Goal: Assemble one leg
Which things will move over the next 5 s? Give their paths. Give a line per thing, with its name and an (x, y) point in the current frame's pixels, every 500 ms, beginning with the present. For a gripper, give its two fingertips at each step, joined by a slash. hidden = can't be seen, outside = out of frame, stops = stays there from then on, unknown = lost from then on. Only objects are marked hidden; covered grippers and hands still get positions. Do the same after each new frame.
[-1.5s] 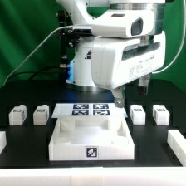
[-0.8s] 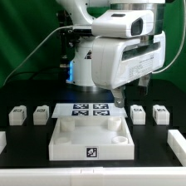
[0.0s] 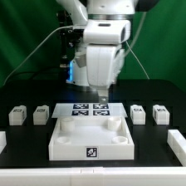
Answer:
white square tabletop: (92, 137) (92, 137) (92, 137) (92, 137) (91, 137) (93, 137) (96, 139) (106, 143) (134, 151) (139, 153) (139, 153)
gripper: (103, 102)/(108, 93) (99, 102)/(96, 94) (92, 113)/(91, 104) (90, 124)/(89, 113) (89, 123)/(89, 117) (89, 120)/(89, 119) (89, 120)/(89, 119) (106, 127)/(106, 126) (126, 133)/(126, 132) (129, 134)/(129, 133) (130, 138)/(127, 129)

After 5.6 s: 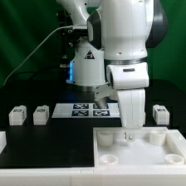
gripper: (130, 140)/(126, 128) (130, 139)/(127, 127) (147, 117)/(157, 109) (156, 112)/(180, 106) (153, 113)/(180, 108) (154, 108)/(181, 104) (156, 109)/(183, 106) (154, 110)/(179, 108) (154, 111)/(179, 108) (150, 112)/(174, 111) (149, 114)/(173, 113)

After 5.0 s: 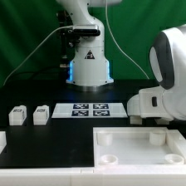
white table leg: (161, 115) (162, 115) (163, 107) (165, 99) (166, 93) (168, 86) (172, 82) (178, 84) (180, 95) (180, 115) (177, 130)
gripper: (149, 114)/(173, 113) (156, 113)/(166, 113) (156, 113)/(166, 113) (158, 104)/(169, 103) (159, 86)/(172, 85) (160, 85)/(174, 83) (162, 83)/(176, 82) (170, 88)/(184, 86) (171, 95)/outside (171, 121)/outside (168, 134)/(184, 132)

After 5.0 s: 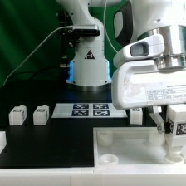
white table leg: (177, 130) (177, 134) (176, 138) (175, 140) (174, 140) (172, 139) (172, 139) (172, 139) (173, 139) (174, 140) (175, 140)
gripper: (168, 134)/(184, 132) (168, 139)/(184, 137) (167, 144)/(183, 142) (167, 144)/(183, 142) (157, 145)/outside (156, 141)/outside (149, 122)/(184, 118) (153, 126)/outside (159, 133)/outside (167, 131)/(184, 132) (169, 131)/(184, 136)

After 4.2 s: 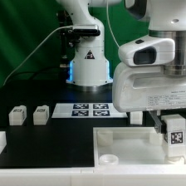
gripper: (163, 133)/outside (167, 130)/(184, 133) (170, 131)/(181, 137) (174, 130)/(178, 137) (174, 127)/outside (162, 131)/outside (163, 131)/outside (171, 132)/outside (176, 133)/(183, 139) (173, 131)/outside (159, 133)/outside

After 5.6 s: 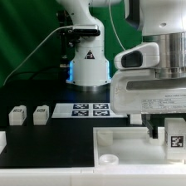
gripper: (156, 138)/outside (165, 137)/(183, 139) (164, 136)/(172, 141) (166, 135)/(171, 141) (166, 133)/outside (161, 134)/outside (169, 134)/outside (173, 134)/outside (179, 136)/(183, 142) (175, 134)/outside (163, 137)/outside

